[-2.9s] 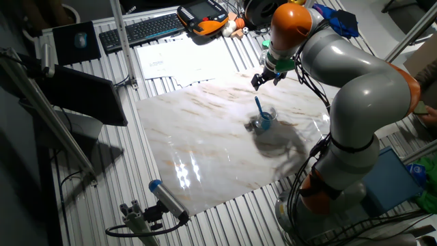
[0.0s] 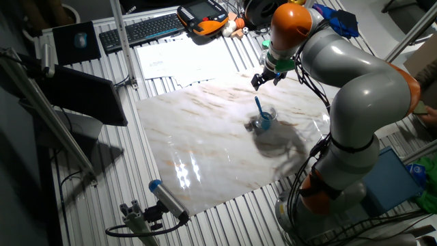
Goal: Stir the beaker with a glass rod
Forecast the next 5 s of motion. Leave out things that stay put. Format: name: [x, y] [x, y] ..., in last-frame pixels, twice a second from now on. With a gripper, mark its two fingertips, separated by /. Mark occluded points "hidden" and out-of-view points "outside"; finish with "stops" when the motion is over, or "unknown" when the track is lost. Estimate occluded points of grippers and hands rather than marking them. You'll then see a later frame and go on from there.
gripper: [256, 89]/[273, 84] [256, 89]/[273, 84] [256, 89]/[273, 84] [258, 90]/[270, 85] [261, 90]/[267, 88] [264, 89]/[264, 89] [264, 89]/[264, 89] [264, 89]/[264, 89] [264, 89]/[264, 89] [261, 91]/[263, 90] [252, 98]/[262, 95]

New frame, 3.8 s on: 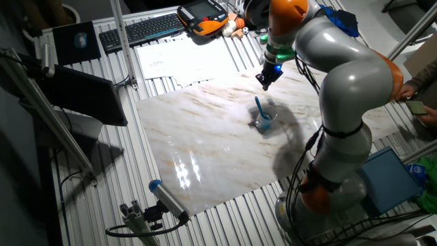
gripper: [264, 89]/[264, 89] [264, 89]/[264, 89] [256, 95]/[262, 94] [249, 101]/[261, 97] [249, 102]/[262, 98] [250, 105]/[261, 101] [251, 104]/[260, 101] [253, 104]/[258, 102] [255, 104]/[258, 102] [256, 103]/[259, 102] [260, 102]/[263, 101]

